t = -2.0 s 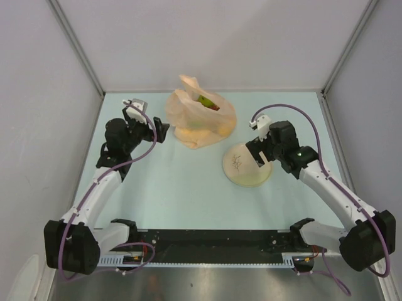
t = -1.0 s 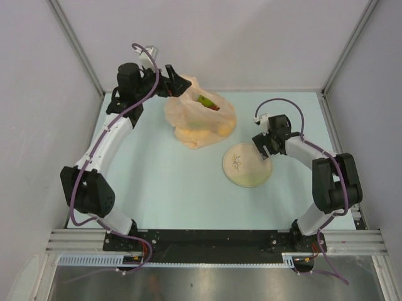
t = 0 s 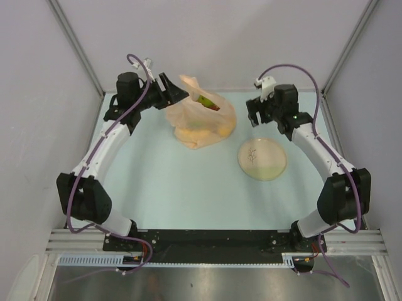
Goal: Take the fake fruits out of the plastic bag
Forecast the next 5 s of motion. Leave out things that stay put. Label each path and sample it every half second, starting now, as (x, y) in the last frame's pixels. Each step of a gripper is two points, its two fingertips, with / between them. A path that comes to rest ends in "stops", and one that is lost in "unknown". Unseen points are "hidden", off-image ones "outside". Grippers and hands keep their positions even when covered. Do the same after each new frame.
translucent peach plastic bag: (200, 117) (200, 117) (200, 118) (199, 116) (198, 106) (187, 80) (204, 126) (205, 132) (206, 132) (204, 140) (206, 141)
yellow lemon: (185, 133) (185, 133) (185, 133) (185, 133) (183, 131) (166, 111) (211, 144) (215, 148) (211, 146) (206, 152) (206, 153)
orange-yellow mango: (224, 129) (224, 129) (224, 129) (224, 129) (221, 127) (200, 106) (227, 134) (227, 140) hidden (222, 146) (220, 146)
yellow banana: (199, 135) (199, 135) (199, 135) (199, 135) (199, 135) hidden hidden (204, 144) (200, 140) (201, 144) (200, 144)
dark red grape bunch: (214, 108) hidden hidden hidden hidden hidden (219, 137) (218, 136) hidden (216, 141) (214, 140)
red-orange fruit: hidden (199, 105) (197, 107) (195, 108) (192, 108) hidden hidden hidden (209, 127) hidden hidden
green pear: (205, 102) (205, 102) (205, 102) (203, 102) hidden hidden hidden hidden (225, 111) hidden hidden
robot's left gripper: (177, 97)/(188, 93) (178, 99)/(178, 99) (172, 110)/(172, 110) (171, 114)/(171, 114) (173, 98)/(173, 98) (174, 37)/(174, 37) (179, 154)/(179, 154) (181, 149)/(181, 149) (179, 153)/(179, 153) (175, 158)/(175, 158) (177, 163)/(177, 163)
robot's right gripper: (249, 117)/(266, 108) (204, 89)/(218, 80) (182, 94)/(195, 84) (179, 86)/(196, 74) (200, 58)/(200, 58) (223, 44)/(223, 44) (234, 124)/(244, 116) (212, 128)/(216, 120) (211, 139)/(211, 139) (222, 159)/(222, 159) (203, 153)/(209, 145)

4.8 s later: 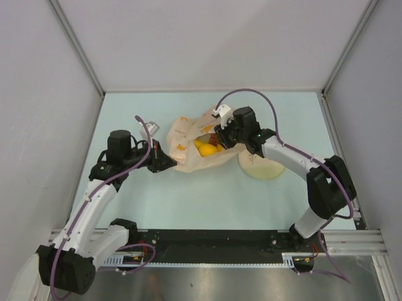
yellow lemon: (207, 150) (205, 156) (208, 124) (243, 91) (276, 136) (279, 152) (277, 152) (268, 141) (264, 143) stops
orange-yellow mango: (220, 146) hidden hidden (235, 140) (235, 139) (235, 139) (235, 139) hidden hidden hidden (220, 152)
green pear: hidden hidden hidden (225, 118) (225, 118) (225, 118) (225, 118) (231, 126) (229, 125) hidden hidden
robot's left gripper: (177, 162)/(177, 162) (176, 163)/(176, 163) (176, 162)/(176, 162) (178, 153)/(178, 153) (177, 150)/(177, 150) (177, 152)/(177, 152) (177, 155)/(177, 155) (176, 166)/(176, 166) stops
robot's right gripper: (216, 142)/(220, 138) (198, 163)/(208, 148) (200, 153)/(207, 144) (237, 92)/(248, 87) (272, 142)/(284, 139) (271, 152)/(283, 147) (230, 122)/(245, 105) (200, 150)/(204, 145) (212, 171)/(217, 162) (220, 156)/(226, 147) (226, 173)/(235, 165)

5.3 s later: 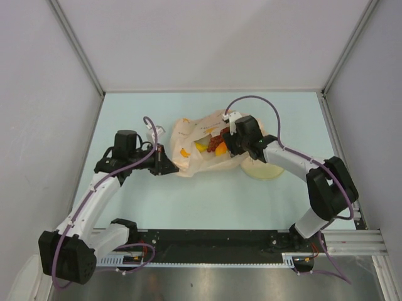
orange-yellow mango: (222, 149) (220, 149) (220, 150) (222, 149) (224, 150) (221, 149) (221, 143) (207, 143) (256, 129) (282, 154) (280, 156)
robot's left gripper: (179, 169)/(179, 169) (179, 169)/(179, 169) (180, 168)/(180, 168) (179, 167)/(179, 167) (180, 167)/(180, 167) (181, 167)/(181, 167) (181, 166)/(181, 166) (184, 148)/(184, 148) stops
robot's right gripper: (228, 150)/(238, 144) (221, 144)/(235, 140) (214, 141)/(226, 138) (218, 143)/(231, 142) (221, 144)/(234, 144) (217, 150)/(231, 151) (218, 145)/(227, 146) (205, 153)/(211, 146) (256, 139)/(264, 130) (283, 171)/(292, 169) (278, 167)/(286, 164)

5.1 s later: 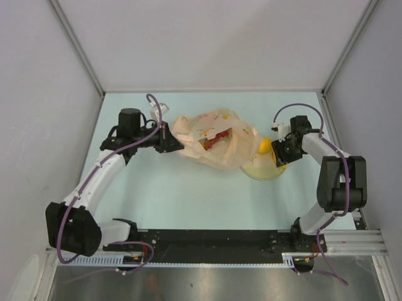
translucent peach plastic bag: (218, 139) (217, 139) (213, 139) (211, 140) (205, 148) (196, 152) (190, 151) (192, 154) (192, 151) (192, 147) (191, 148)
yellow banana: (203, 143) (203, 143) (201, 144) (197, 144) hidden hidden (188, 162) (189, 164) (189, 165) (193, 148) (195, 146)
dark red grape bunch: (216, 139) (216, 139) (215, 139) hidden (213, 144) (203, 158) hidden hidden hidden hidden hidden
green apple: hidden hidden hidden (197, 132) hidden hidden (192, 154) (192, 158) (194, 164) hidden hidden
robot's left gripper: (184, 146)/(184, 146) (184, 147)/(184, 147) (181, 157)/(181, 157) (176, 157)/(176, 157) (169, 167)/(169, 167) (157, 167)/(157, 167) stops
robot's right gripper: (278, 165)/(287, 162) (273, 163)/(290, 157) (226, 134)/(230, 128) (200, 152)/(203, 148) (193, 167)/(197, 161) (184, 159)/(189, 152) (172, 154)/(181, 142) (171, 158)/(179, 146) (174, 167)/(178, 160) (189, 142)/(192, 138) (187, 150)/(192, 147)

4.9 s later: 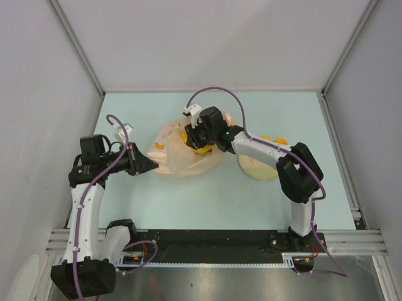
translucent peach plastic bag: (191, 147) (191, 150) (192, 149) (193, 142) (196, 137) (198, 139) (200, 138) (201, 139) (178, 116) (168, 122) (167, 126)
yellow banana: (197, 144) (189, 154) (193, 145) (193, 131) (231, 111) (242, 115) (233, 95) (216, 93) (237, 72) (245, 138) (246, 156)
dark red grape bunch: hidden hidden hidden (212, 144) hidden hidden hidden hidden (197, 147) (191, 149) (184, 152)
green apple: hidden hidden hidden (202, 142) hidden hidden hidden hidden (186, 143) (178, 146) (177, 142)
green pear: hidden hidden hidden hidden (220, 124) hidden (219, 127) (222, 133) (210, 130) (204, 129) (203, 128)
robot's left gripper: (158, 164)/(158, 164) (156, 166)/(156, 166) (156, 166)/(156, 166) (156, 139)/(156, 139) (155, 123)/(155, 123) (152, 123)/(152, 123) (150, 125)/(150, 125) (157, 125)/(157, 125) (112, 99)/(112, 99) (111, 99)/(111, 99) (118, 112)/(118, 112)
robot's right gripper: (188, 144)/(192, 140) (190, 163)/(199, 154) (197, 161)/(200, 157) (190, 152)/(191, 146) (244, 102)/(249, 99) (245, 118)/(249, 118) (257, 71)/(260, 72) (211, 96)/(213, 97) (235, 73)/(238, 71) (243, 138)/(248, 140) (242, 153)/(248, 155)

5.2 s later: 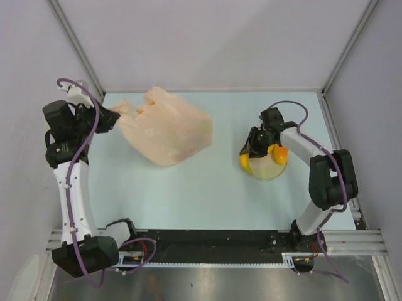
translucent peach plastic bag: (167, 127) (167, 129) (168, 132) (170, 137) (171, 132) (175, 117) (175, 110) (186, 147) (182, 143) (183, 141) (185, 145)
dark red grape bunch: (182, 152) (182, 152) (182, 152) (182, 152) (183, 150) (184, 146) hidden (193, 142) (189, 145) (188, 149) (189, 153)
green pear: (203, 128) (203, 128) (203, 128) hidden hidden hidden (174, 97) hidden (192, 127) hidden hidden
robot's left gripper: (118, 113)/(118, 113) (122, 119)/(122, 119) (130, 127)/(130, 127) (141, 149)/(141, 149) (141, 153)/(141, 153) (150, 119)/(150, 119) (152, 105)/(152, 105) (166, 167)/(166, 167) (162, 161)/(162, 161) (148, 153)/(148, 153) (153, 165)/(153, 165)
robot's right gripper: (242, 154)/(247, 156) (237, 152)/(249, 159) (232, 135)/(244, 140) (169, 97)/(179, 94) (145, 130)/(155, 124) (173, 79)/(173, 79) (204, 89)/(204, 89) (214, 146)/(223, 140) (185, 143)/(185, 141) (191, 162)/(192, 161) (183, 149)/(191, 140)

